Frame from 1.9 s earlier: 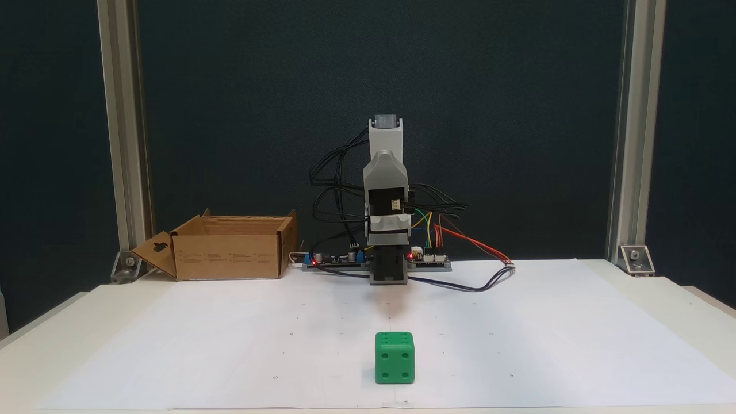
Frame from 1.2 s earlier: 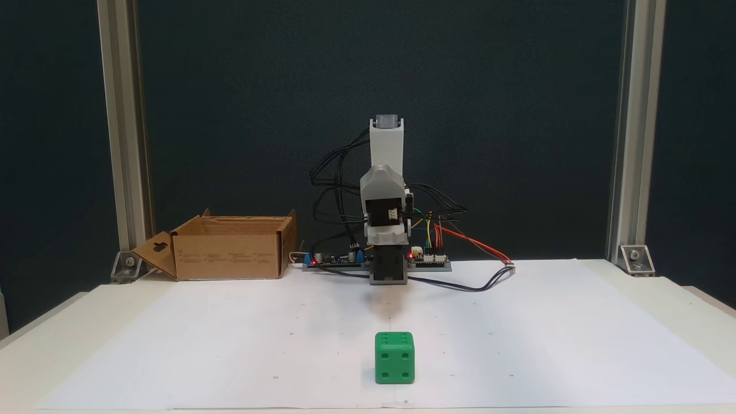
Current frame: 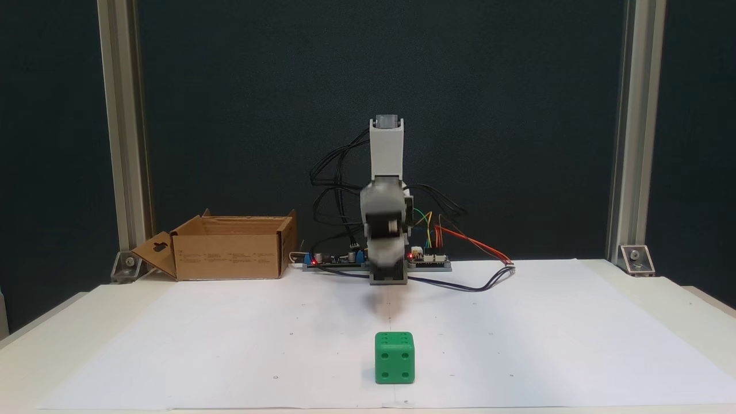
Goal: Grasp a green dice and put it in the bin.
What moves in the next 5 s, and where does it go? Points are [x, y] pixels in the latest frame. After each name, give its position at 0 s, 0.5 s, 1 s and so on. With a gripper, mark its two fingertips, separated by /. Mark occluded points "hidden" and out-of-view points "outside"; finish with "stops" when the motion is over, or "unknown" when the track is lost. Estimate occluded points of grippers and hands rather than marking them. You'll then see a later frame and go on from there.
gripper: [386, 192]/[391, 240] [407, 186]/[409, 230] [405, 242]/[405, 256] [397, 243]/[399, 247] [394, 284]/[398, 276] [394, 305]/[398, 291] [395, 330]/[398, 312] [392, 335]/[397, 316] [392, 349]/[397, 327] [392, 373]/[397, 346] [392, 389]/[397, 360]

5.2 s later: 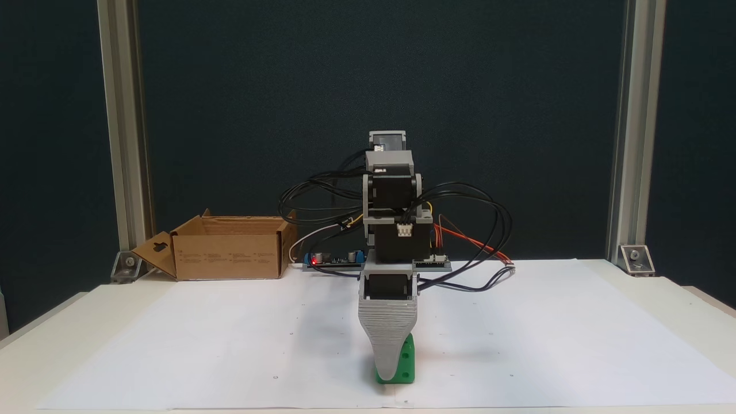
green dice: [394, 358] [394, 358] [394, 358] [394, 358] [394, 358] [390, 334] [373, 273] [309, 200] [229, 194] [238, 228] hidden
gripper: [392, 397]/[397, 366] [392, 400]/[397, 369] [392, 407]/[397, 377] [393, 405]/[397, 381] [394, 402]/[397, 384] [391, 400]/[394, 385] [385, 293]/[389, 292] [268, 202]/[286, 214] [200, 179]/[218, 189] [221, 229]/[238, 232] [205, 239]/[235, 245]

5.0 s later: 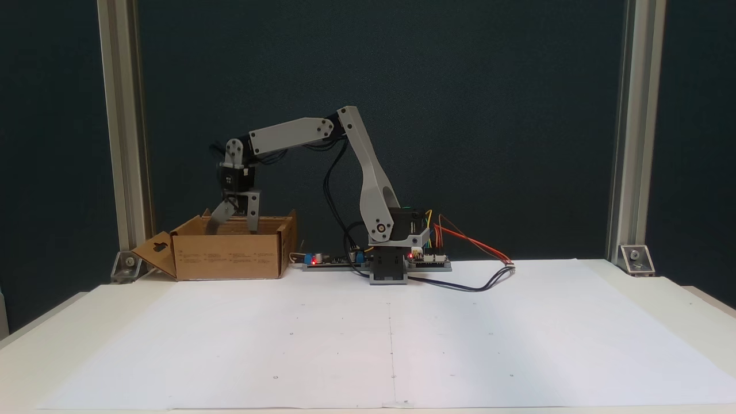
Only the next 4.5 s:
gripper: [206, 240]/[235, 245] [187, 176]/[215, 194] [203, 128]/[236, 166] [406, 135]/[403, 176] [398, 184]/[397, 227] [391, 229]/[391, 271] [390, 184]/[391, 234] [391, 162]/[392, 212] stops

